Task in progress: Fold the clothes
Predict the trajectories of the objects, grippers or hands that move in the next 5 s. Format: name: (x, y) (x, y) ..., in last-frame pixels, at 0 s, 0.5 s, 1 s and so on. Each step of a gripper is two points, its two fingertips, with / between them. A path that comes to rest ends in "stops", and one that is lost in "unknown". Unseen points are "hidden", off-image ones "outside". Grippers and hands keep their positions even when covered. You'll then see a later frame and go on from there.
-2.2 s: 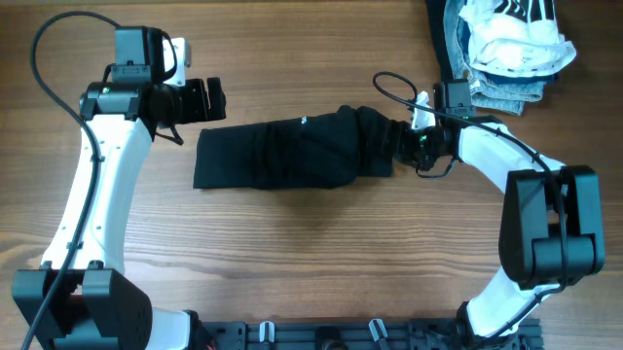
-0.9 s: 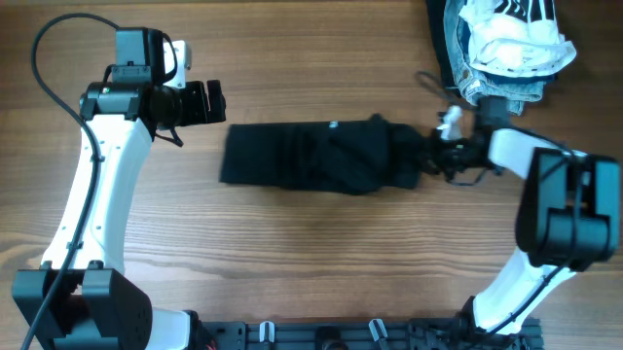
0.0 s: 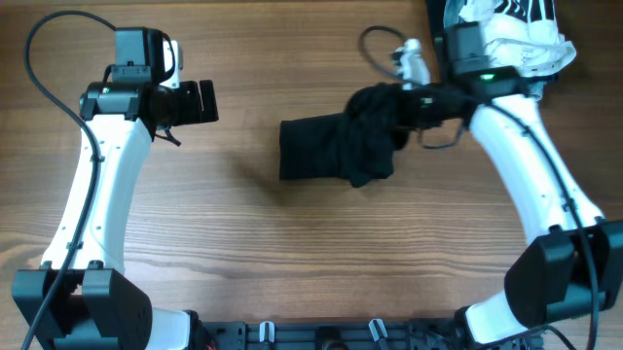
black garment: (349, 139) (328, 147) (326, 148) (326, 146) (326, 147) (326, 148) (326, 148) (326, 148) (325, 147) (317, 145) (300, 145)
robot's left gripper: (159, 108)/(210, 102) (150, 107)/(200, 100) (149, 107)/(200, 100) (149, 106)/(200, 99) (149, 106)/(200, 99) (141, 107)/(192, 97) (96, 118)/(144, 95) stops
robot's right gripper: (363, 116)/(363, 116) (298, 138)/(303, 138) (262, 150)/(280, 146) (275, 132)/(301, 125) (253, 166)/(289, 155) (248, 148)/(289, 136) (280, 126)/(325, 123) (333, 105)/(361, 106) (338, 118)/(338, 118) (270, 115)/(271, 115) (285, 134)/(321, 128)

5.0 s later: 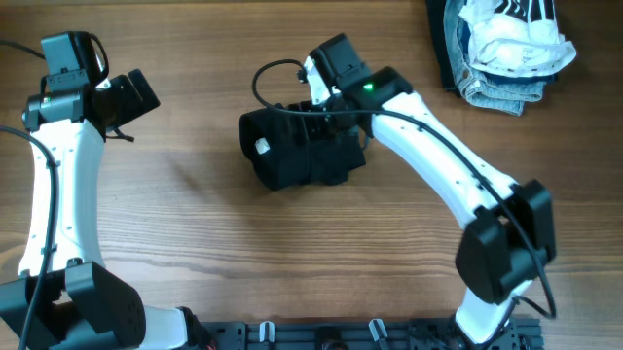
black garment: (300, 145) (300, 145) (302, 145) (307, 146) (309, 146) (311, 143) (347, 116) (366, 108) (366, 108) (365, 105) (368, 102)
robot's left gripper: (97, 118)/(145, 95) (101, 118)/(148, 94) (101, 117)/(148, 94) (103, 119)/(149, 95) (108, 119)/(154, 96) (111, 122)/(156, 99) (111, 121)/(156, 98) (111, 121)/(156, 98) (98, 121)/(144, 97) (79, 127)/(124, 101) (79, 128)/(124, 101)
robot's right gripper: (285, 134)/(321, 128) (317, 160)/(338, 156) (337, 160)/(340, 160) (334, 153)/(353, 151) (322, 126)/(352, 121) (321, 148)/(355, 140) (358, 117)/(394, 114) (371, 93)/(415, 88) (314, 121)/(356, 107) (310, 129)/(344, 114) (340, 116)/(346, 114)

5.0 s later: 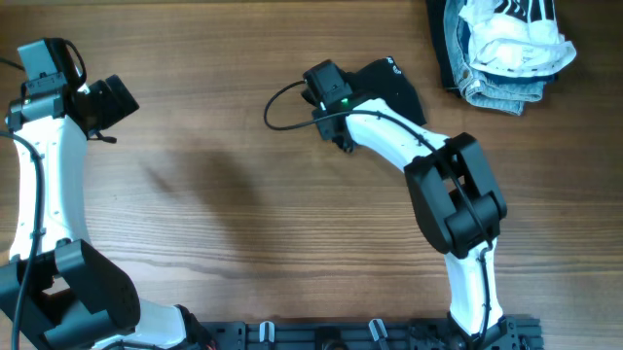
black garment: (368, 102) (398, 100) (443, 47) (582, 39) (560, 15) (588, 12) (556, 11) (528, 10) (512, 10) (502, 10) (491, 12)
robot's left gripper: (79, 128)/(124, 101) (80, 127)/(125, 101) (81, 127)/(126, 100) (80, 123)/(125, 96) (78, 118)/(123, 92) stops
robot's right gripper: (340, 116)/(346, 114) (373, 108)/(375, 107) (450, 21)/(453, 20) outside outside outside outside outside (434, 13)/outside outside outside

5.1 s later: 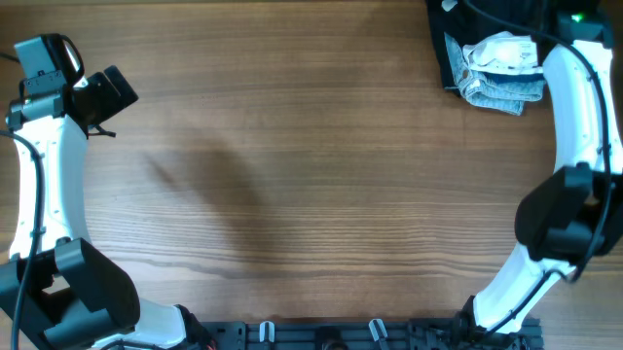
robot's right gripper: outside outside (470, 1)/(511, 3) (478, 1)/(523, 4) outside (473, 73)/(536, 69) (492, 125)/(555, 131) (458, 174)/(510, 176) (460, 175)/(507, 182) (449, 177)/(500, 177) (449, 177)/(500, 177)

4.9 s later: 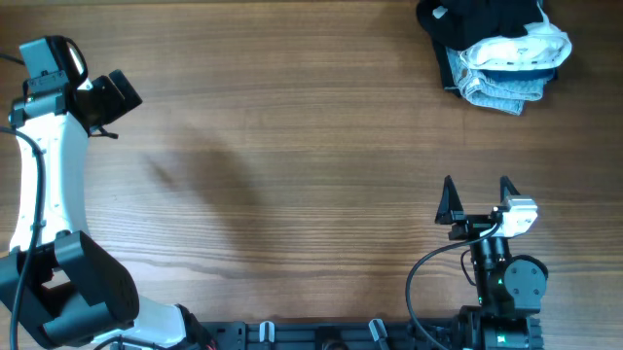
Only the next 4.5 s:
robot's left gripper: (85, 121)/(129, 94) (87, 125)/(130, 99) (58, 82)/(109, 56) (122, 145)/(173, 135) (147, 169)/(199, 169) (144, 176)/(196, 175) (148, 188)/(196, 181) stops

